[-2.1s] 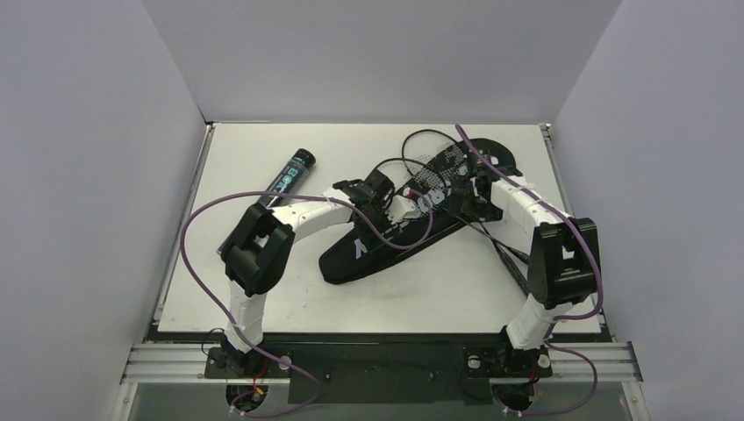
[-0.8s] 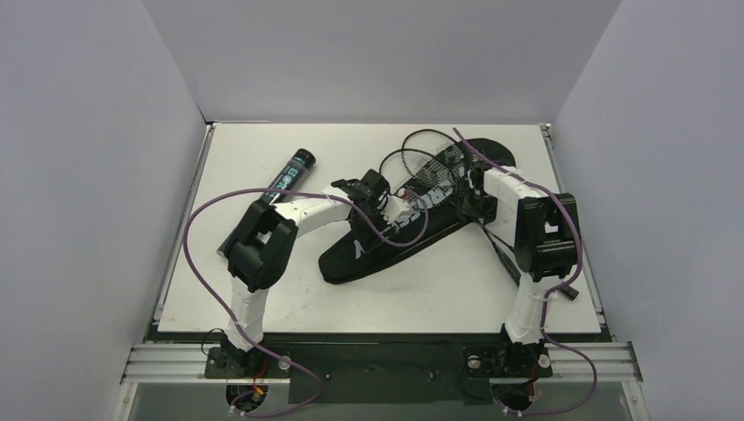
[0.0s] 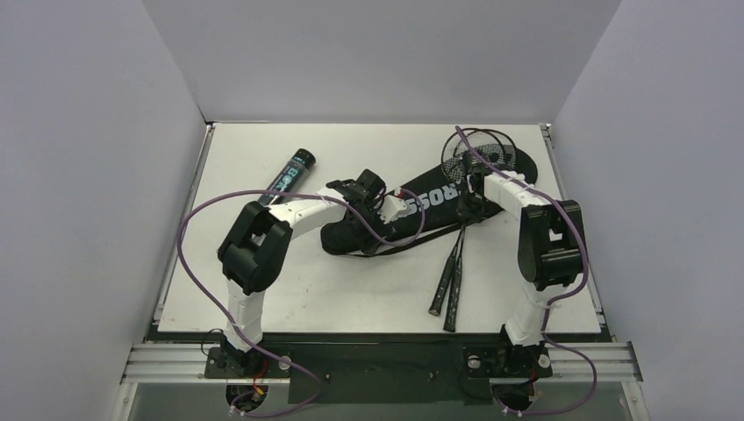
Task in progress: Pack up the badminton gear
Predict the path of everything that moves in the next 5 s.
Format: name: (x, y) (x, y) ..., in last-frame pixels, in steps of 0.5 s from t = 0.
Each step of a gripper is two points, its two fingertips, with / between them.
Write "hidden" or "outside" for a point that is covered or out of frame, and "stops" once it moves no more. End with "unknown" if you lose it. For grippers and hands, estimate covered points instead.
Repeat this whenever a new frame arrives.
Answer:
black racket bag: (432, 201) (432, 201) (432, 201) (427, 204) (406, 214) (388, 222) stops
black badminton racket: (467, 215) (462, 217) (460, 217) (455, 217) (437, 222) (422, 226) (422, 225) (425, 222) (463, 228) (483, 239) (478, 240)
black badminton racket: (463, 223) (482, 227) (494, 230) (499, 232) (498, 236) stops
left gripper: (365, 252)/(373, 248) (382, 225)/(391, 220) (390, 224)/(400, 219) (383, 237)/(392, 233) (363, 252)/(372, 247) (346, 264)/(354, 259) (345, 261)/(353, 258) (344, 259)/(353, 255) stops
right gripper: (462, 220)/(467, 222) (480, 226)/(486, 230) (490, 231)/(496, 234) (486, 229)/(492, 232) (456, 217)/(467, 220) (429, 208)/(442, 210) (419, 211)/(427, 213) (425, 209)/(431, 212) (462, 220)/(468, 223) (478, 231)/(487, 236) (462, 228)/(474, 236)

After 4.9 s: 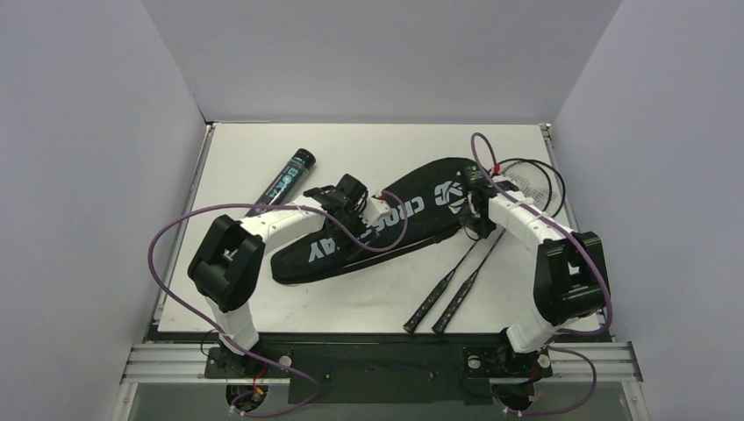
black racket bag: (388, 222) (388, 222) (388, 222) (388, 223) (388, 223) (388, 223) (387, 221) (386, 220) (386, 218) (379, 215) (366, 215)
left gripper: (349, 256)/(357, 252) (348, 256)/(356, 252) (344, 251)/(352, 248) (343, 249)/(351, 245) (343, 249)/(351, 245) (344, 250)/(352, 246) (347, 252)/(354, 248) (350, 253)/(356, 250) (354, 241)/(358, 238) (349, 229)/(353, 227) (338, 224)/(342, 222)
right gripper: (466, 228)/(479, 236) (434, 231)/(445, 237) (428, 233)/(438, 238) (429, 235)/(439, 241) (431, 237)/(438, 241) (429, 237)/(436, 241) (428, 234)/(434, 238) (427, 230)/(433, 235) (428, 228)/(433, 232) (422, 224)/(426, 228) (415, 226)/(419, 230)

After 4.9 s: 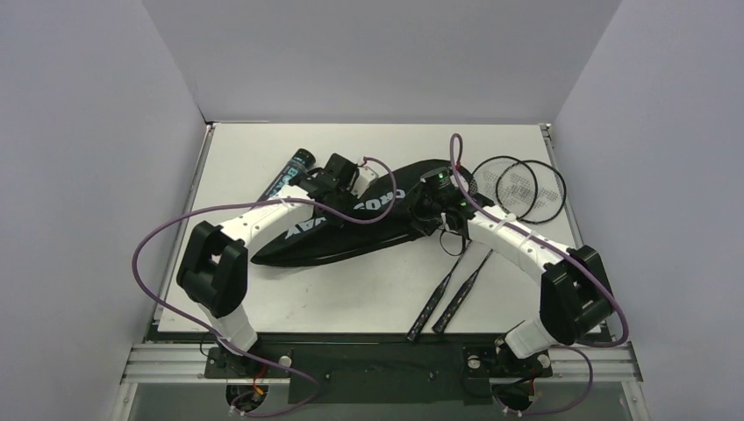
black racket bag: (369, 215) (357, 216) (353, 217) (362, 210) (368, 207) (369, 207) (366, 207) (366, 208) (366, 208) (368, 202) (372, 195)
black badminton racket: (468, 242) (468, 242) (468, 242) (468, 242) (468, 242) (468, 242) (468, 242) (464, 242) (453, 245) (446, 271) (436, 297)
left gripper: (339, 224)/(344, 222) (331, 222)/(335, 219) (326, 221)/(331, 219) (341, 215)/(346, 212) (346, 211)/(351, 209) (346, 211)/(350, 209) (342, 208)/(347, 206) (342, 208)/(346, 206) (342, 208)/(346, 206) (345, 202)/(349, 200) (350, 194)/(355, 192)
right gripper: (416, 226)/(421, 230) (408, 227)/(413, 231) (409, 208)/(413, 213) (431, 196)/(437, 203) (482, 216)/(499, 242) (468, 215)/(494, 244) (460, 222)/(484, 243) (455, 241)/(467, 246) (447, 249)/(454, 251) (443, 270)/(450, 272) (432, 293)/(439, 294)

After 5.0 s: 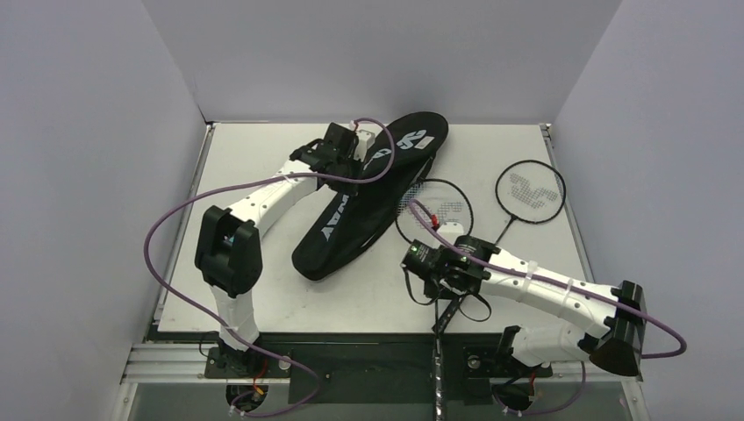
black racket bag: (372, 195) (377, 200) (380, 206) (374, 209) (371, 211) (370, 214) (369, 217) (366, 220) (363, 223) stops
black badminton racket: (436, 297) (412, 293) (401, 265) (382, 259) (388, 243) (387, 238) (386, 234) (385, 235) (385, 236) (382, 238) (382, 232)
left gripper: (350, 194)/(355, 192) (352, 200)/(357, 197) (349, 206)/(354, 204) (346, 207)/(350, 205) (345, 210)/(350, 208) (347, 213)/(351, 210) (348, 215)/(353, 212) (350, 222)/(355, 219) (351, 229)/(356, 227) stops
right gripper: (432, 293)/(439, 294) (408, 284)/(415, 284) (398, 257)/(405, 258) (380, 256)/(387, 256) (385, 240)/(392, 241) (384, 233)/(391, 235) (383, 227)/(390, 230) (381, 243)/(388, 248) (376, 266)/(383, 271) (371, 279)/(379, 283) (377, 267)/(385, 269)

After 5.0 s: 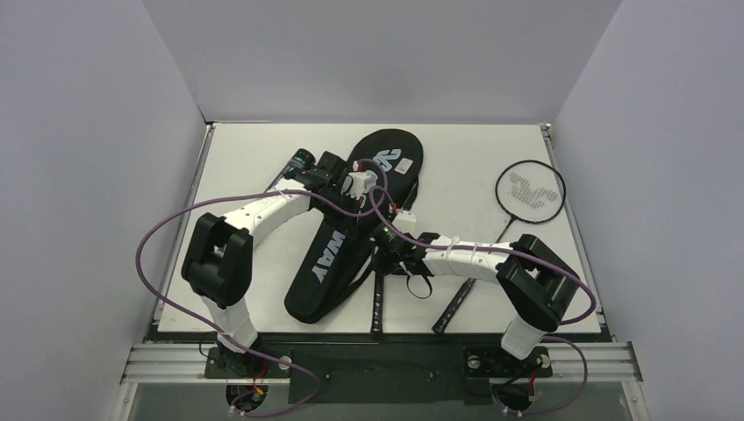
black badminton racket: (498, 240) (498, 240) (498, 240) (498, 240) (489, 240) (480, 240) (454, 257) (428, 280) (411, 314) (396, 302) (387, 273)
left gripper: (348, 229)/(352, 227) (345, 227)/(349, 225) (341, 225)/(346, 223) (338, 223)/(343, 221) stops
right gripper: (374, 268)/(382, 270) (410, 256)/(424, 264) (447, 244)/(466, 258) (483, 232)/(507, 252) (478, 235)/(494, 248) (472, 238)/(479, 243) (451, 256)/(458, 259) (424, 279)/(431, 280) (408, 313)/(415, 312) (390, 293)/(397, 292) (382, 263)/(389, 263)

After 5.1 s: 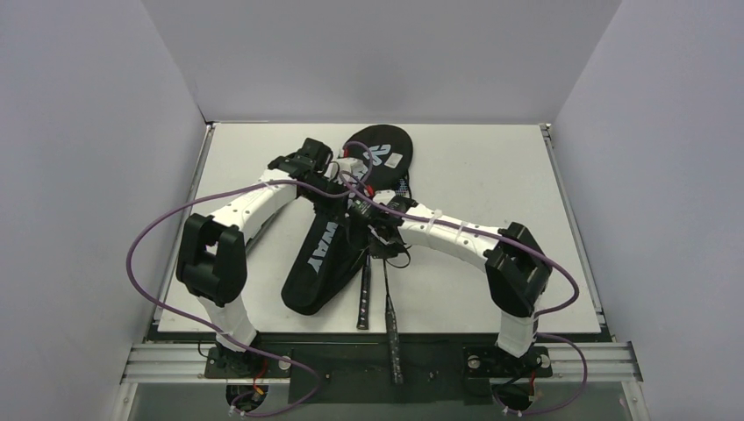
black racket bag: (352, 214) (351, 214) (351, 216) (355, 219) (358, 222) (362, 226) (366, 229) (369, 232) (373, 235) (377, 238) (380, 241)
black badminton racket: (371, 226) (370, 224) (370, 224) (371, 227) (373, 229) (375, 232) (377, 235) (379, 237) (381, 240) (382, 242) (384, 245)
black badminton racket: (385, 265) (370, 250) (370, 228) (372, 230) (374, 233) (376, 235) (378, 237) (380, 240) (382, 242) (384, 245) (387, 247)
left gripper: (335, 219)/(339, 216) (333, 216)/(337, 214) (337, 219)/(342, 216) (342, 221)/(347, 218) (347, 223)/(351, 220) (351, 225)/(356, 222) (356, 226)/(361, 224) (361, 228)/(366, 226) (366, 230)/(370, 228) (371, 232)/(375, 230) (375, 234)/(380, 232)
right gripper: (380, 255)/(387, 255) (366, 243)/(373, 243) (366, 214)/(373, 216) (372, 215)/(379, 217) (377, 217)/(384, 219) (383, 218)/(390, 221) (389, 220)/(395, 223) (394, 221)/(401, 225) (400, 222)/(406, 227) (406, 224)/(412, 229) (411, 225)/(417, 231)

